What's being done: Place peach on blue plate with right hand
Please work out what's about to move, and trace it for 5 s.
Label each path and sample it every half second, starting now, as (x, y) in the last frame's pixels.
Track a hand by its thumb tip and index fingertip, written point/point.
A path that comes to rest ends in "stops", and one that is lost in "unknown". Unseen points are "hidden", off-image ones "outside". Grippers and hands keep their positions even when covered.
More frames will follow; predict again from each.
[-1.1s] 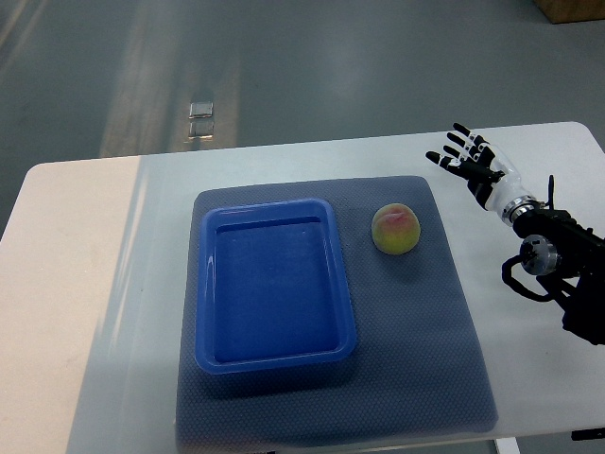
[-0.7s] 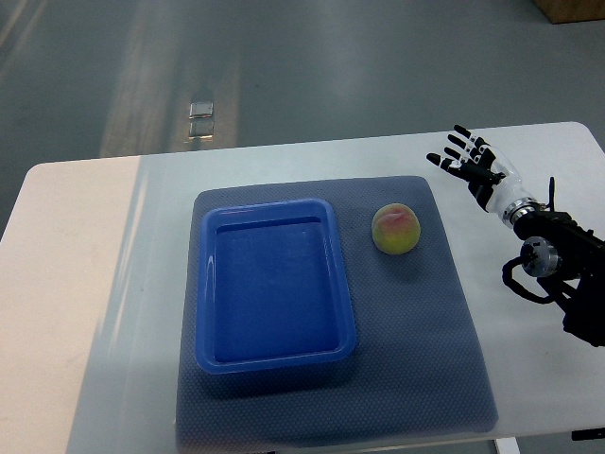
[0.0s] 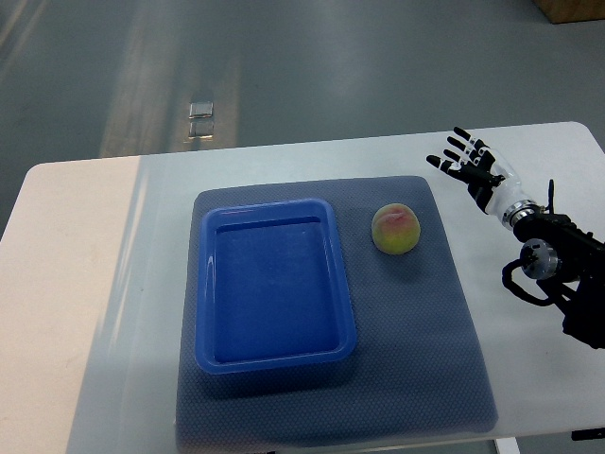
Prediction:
yellow-red peach: (395, 229) (395, 229) (395, 229) (395, 229) (395, 229) (392, 226) (351, 207) (275, 211) (253, 258) (267, 272) (268, 272)
black and white robot hand: (427, 158)/(455, 129) (427, 154)/(454, 122) (420, 163)/(436, 119) (405, 213)/(387, 149) (413, 245)/(375, 188) (408, 248)/(371, 198) (366, 225)/(331, 183) (294, 230)/(251, 188) (274, 272)/(222, 233) (291, 279)/(230, 235) (317, 203)/(278, 142)

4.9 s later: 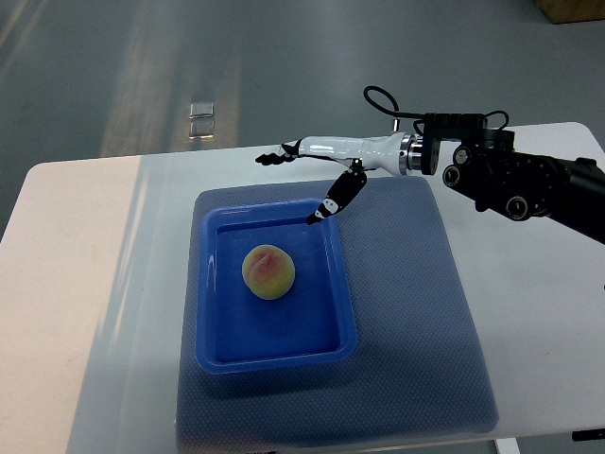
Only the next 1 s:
black and white robot hand: (307, 221)/(256, 160) (363, 121)/(374, 60) (407, 133)/(432, 96)

